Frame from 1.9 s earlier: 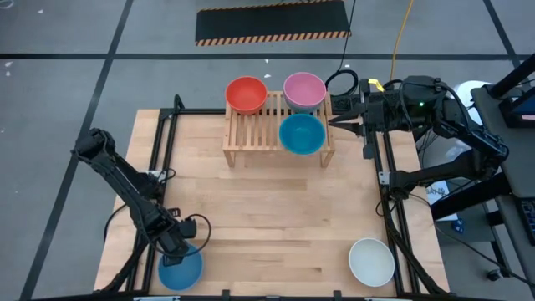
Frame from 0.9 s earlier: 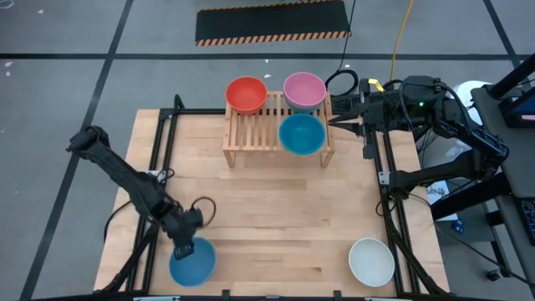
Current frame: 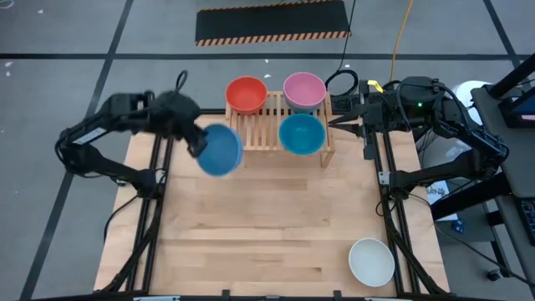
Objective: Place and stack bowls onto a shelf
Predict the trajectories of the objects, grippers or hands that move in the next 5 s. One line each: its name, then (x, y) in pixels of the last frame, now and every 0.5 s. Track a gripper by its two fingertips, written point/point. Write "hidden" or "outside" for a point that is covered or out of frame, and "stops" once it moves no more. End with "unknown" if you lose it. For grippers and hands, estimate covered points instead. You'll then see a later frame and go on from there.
blue bowl: (219, 150) (226, 125) (233, 100) (238, 86) (240, 89) (242, 92) stops
robot's left gripper: (207, 134)/(207, 134) (217, 85)/(217, 85) (228, 77)/(228, 77) (226, 77)/(226, 77) (229, 78)/(230, 79) (231, 78)/(233, 80) (215, 63)/(216, 65) (189, 71)/(190, 74) (182, 76)/(184, 79) (186, 81)/(188, 83) (189, 84)/(191, 87)
robot's right gripper: (329, 124)/(329, 123) (329, 124)/(329, 123) (328, 124)/(328, 123) (325, 125)/(325, 124) (324, 125)/(324, 124) (324, 125)/(324, 124) (333, 124)/(333, 123) (360, 167)/(360, 166) (360, 194)/(361, 191) (372, 219)/(373, 215) (372, 241)/(371, 236)

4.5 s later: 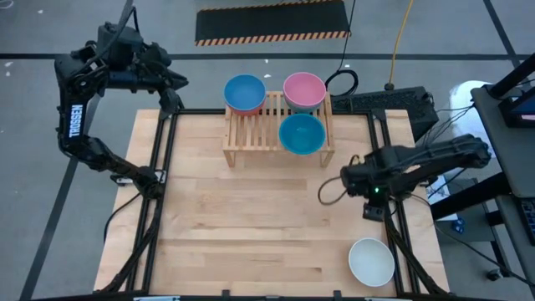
white bowl: (371, 262) (371, 262) (371, 262) (370, 261) (362, 261) (339, 243) (306, 214) (269, 174) (258, 150) stops
robot's left gripper: (186, 81)/(188, 83) (189, 84)/(191, 87) (191, 89)/(193, 91) (193, 92)/(195, 94) (193, 92)/(195, 94) (193, 92)/(194, 95) (191, 92)/(192, 95) (184, 91)/(185, 94) (179, 91)/(180, 94) (180, 90)/(181, 94) (197, 118)/(197, 122)
robot's right gripper: (372, 219)/(373, 215) (372, 241)/(371, 236) (370, 242)/(368, 238) (359, 245)/(358, 241) (352, 246)/(352, 246) (331, 227)/(331, 227) (298, 193)/(298, 193) (260, 149)/(260, 149) (252, 126)/(252, 126) stops

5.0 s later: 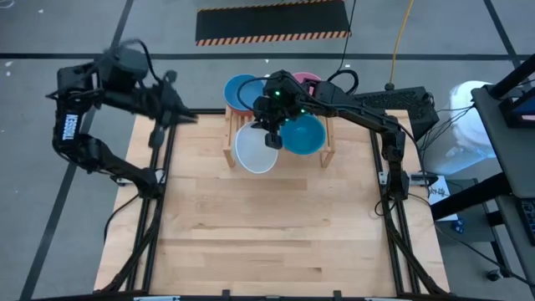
white bowl: (256, 148) (263, 153) (278, 166) (289, 179) (297, 187) (318, 196) (340, 205) (327, 201) (314, 198) (309, 198) (307, 199)
robot's left gripper: (197, 118)/(197, 122) (219, 143)/(217, 146) (236, 162)/(233, 164) (249, 180)/(246, 182) (254, 187)/(252, 189) (275, 184)/(272, 186) (292, 198)/(290, 200) (294, 199)/(292, 203) (288, 204)/(287, 207) (282, 206)/(280, 208) (284, 205)/(282, 208)
robot's right gripper: (252, 126)/(252, 126) (258, 131)/(258, 131) (269, 146)/(269, 146) (278, 163)/(278, 163) (283, 172)/(283, 172) (300, 173)/(300, 173) (323, 191)/(323, 191) (315, 183)/(315, 183) (307, 178)/(307, 178) (301, 177)/(301, 177) (301, 180)/(301, 180)

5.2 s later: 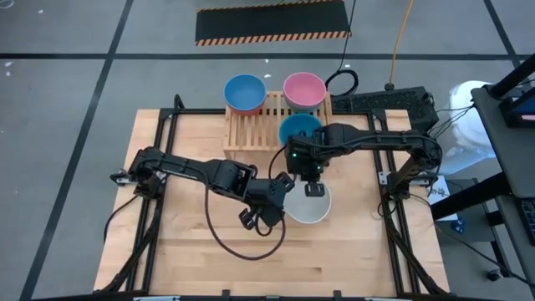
white bowl: (306, 200) (309, 208) (310, 213) (320, 212) (329, 211) (338, 209) (347, 210) (351, 221) (351, 226) (339, 212) (308, 183)
teal bowl: (301, 135) (301, 150) (301, 176) (305, 179) (310, 183) stops
robot's left gripper: (284, 206)/(282, 208) (287, 209)/(284, 211) (286, 208)/(284, 210) (285, 207)/(283, 210) (266, 204)/(264, 206) (247, 200)/(245, 203) (253, 197)/(252, 200) (256, 199)/(254, 202) (257, 195)/(255, 198) (253, 190)/(251, 193) (238, 170)/(238, 174)
robot's right gripper: (300, 182)/(300, 182) (299, 194)/(299, 194) (298, 196)/(298, 196) (298, 196)/(298, 196) (311, 196)/(311, 196) (327, 188)/(327, 188) (337, 188)/(337, 188) (345, 203)/(345, 203) (342, 212)/(342, 212) (335, 197)/(335, 197) (300, 163)/(300, 163)

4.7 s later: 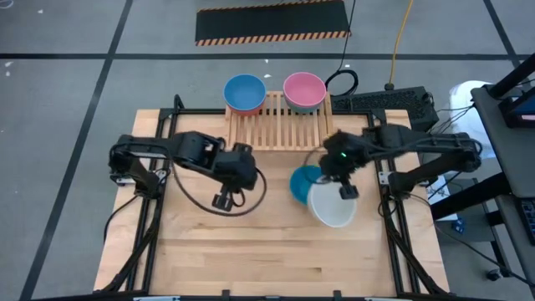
white bowl: (332, 202) (292, 170) (283, 150) (308, 136) (314, 137) (312, 135) (310, 133) (308, 131) (311, 131) stops
robot's left gripper: (248, 183)/(247, 186) (227, 162)/(226, 166) (210, 153)/(210, 157) (206, 147)/(205, 151) (206, 147)/(205, 151) (206, 147)/(205, 151) (206, 147)/(205, 151) (206, 147)/(205, 151) (206, 147)/(205, 151) (206, 147)/(205, 151) (211, 150)/(211, 154)
robot's right gripper: (323, 181)/(323, 181) (284, 148)/(284, 148) (275, 132)/(275, 132) (304, 118)/(304, 118) (312, 121)/(312, 121) (307, 118)/(307, 118) (306, 118)/(306, 116) (309, 116)/(309, 112) (318, 119)/(318, 115) (321, 112)/(322, 108) (345, 130)/(345, 126)

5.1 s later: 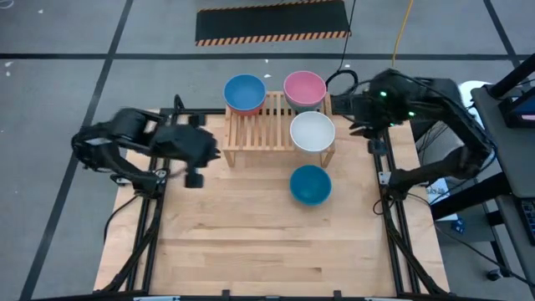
robot's left gripper: (219, 152)/(219, 156) (274, 181)/(272, 184) (289, 189)/(287, 192) (297, 196)/(295, 198) (297, 199)/(295, 201) (300, 198)/(298, 200) (298, 198)/(296, 200) (300, 196)/(298, 198) (299, 195)/(297, 197) (303, 189)/(302, 191) (300, 193)/(299, 195)
robot's right gripper: (349, 133)/(349, 128) (361, 136)/(361, 131) (365, 136)/(365, 131) stops

